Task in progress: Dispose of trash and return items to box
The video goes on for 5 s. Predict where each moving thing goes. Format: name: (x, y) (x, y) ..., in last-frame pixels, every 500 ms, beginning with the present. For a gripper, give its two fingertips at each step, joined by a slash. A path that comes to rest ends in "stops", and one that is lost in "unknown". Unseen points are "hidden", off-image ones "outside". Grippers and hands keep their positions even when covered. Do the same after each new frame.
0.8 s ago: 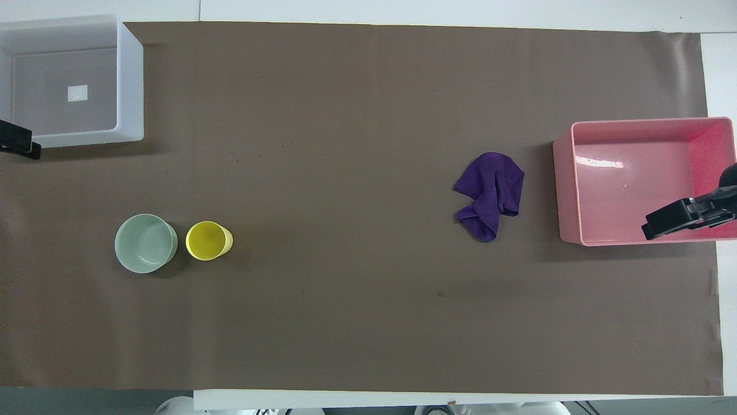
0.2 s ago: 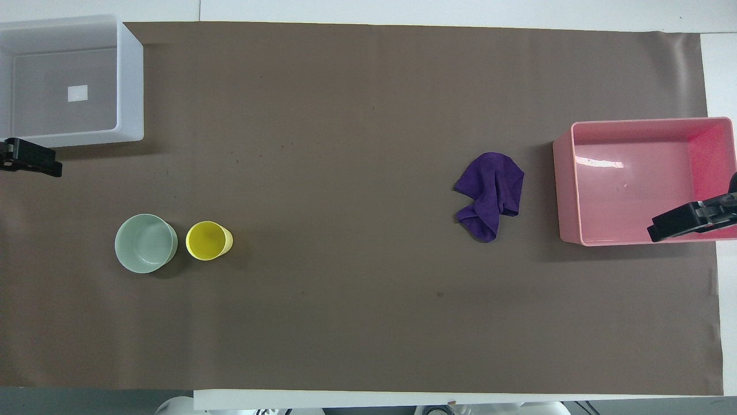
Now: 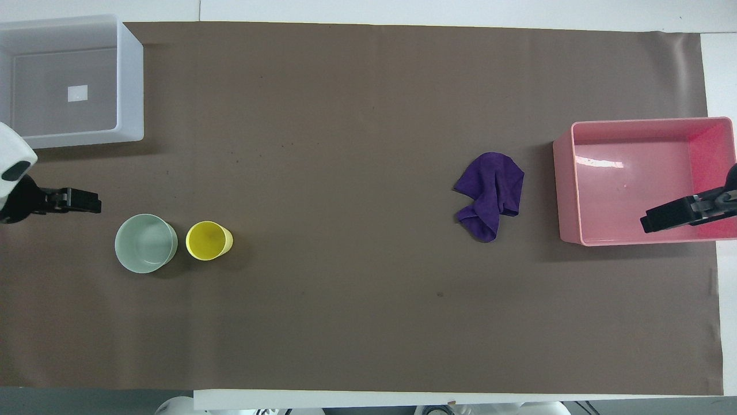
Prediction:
pale green cup: (146, 243) (146, 243) (149, 245) (126, 233) (62, 151) (55, 90) (68, 92) stops
purple cloth: (489, 195) (489, 195) (489, 195) (488, 196) (486, 193) (504, 178) (568, 165) (619, 170) (616, 188) (603, 196) (602, 196)
robot's left gripper: (93, 204)/(41, 206) (143, 249)/(102, 251) (134, 250)/(123, 251) (115, 248)/(114, 248) outside (27, 93)/(26, 94) (41, 90)/(32, 95) (40, 101)/outside (172, 216)/(125, 226) (202, 245)/(158, 253) (191, 243)/(184, 245)
robot's right gripper: (706, 212)/(647, 225) (593, 180)/(544, 194) (536, 172)/(495, 184) (498, 184)/(468, 191) (487, 186)/(484, 187) (515, 167)/(511, 168) (582, 153)/(577, 153) (643, 158)/(639, 159) (633, 177)/(629, 178) (631, 184)/(610, 187) (657, 165)/(610, 177)

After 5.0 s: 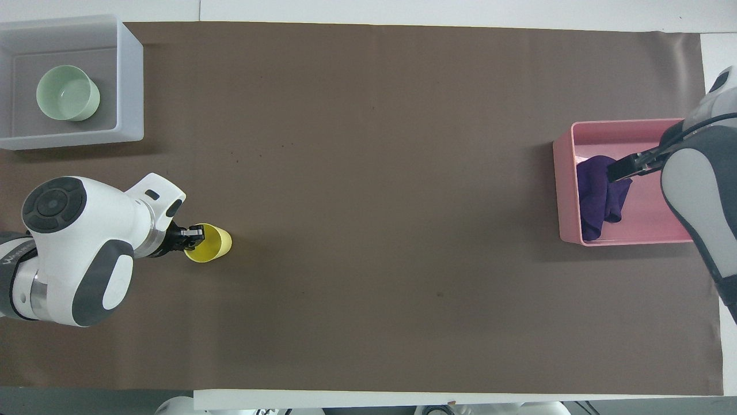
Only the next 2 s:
yellow cup: (207, 243) (163, 195) (55, 113) (53, 91) (61, 89)
robot's left gripper: (191, 243)/(184, 245) (142, 201)/(140, 202) (13, 109)/(11, 110) (33, 97)/(31, 98) (48, 93)/(37, 100)
robot's right gripper: (657, 165)/(610, 177) (673, 161)/(621, 175) (691, 172)/(636, 187) (694, 178)/(636, 191) (686, 177)/(628, 190)

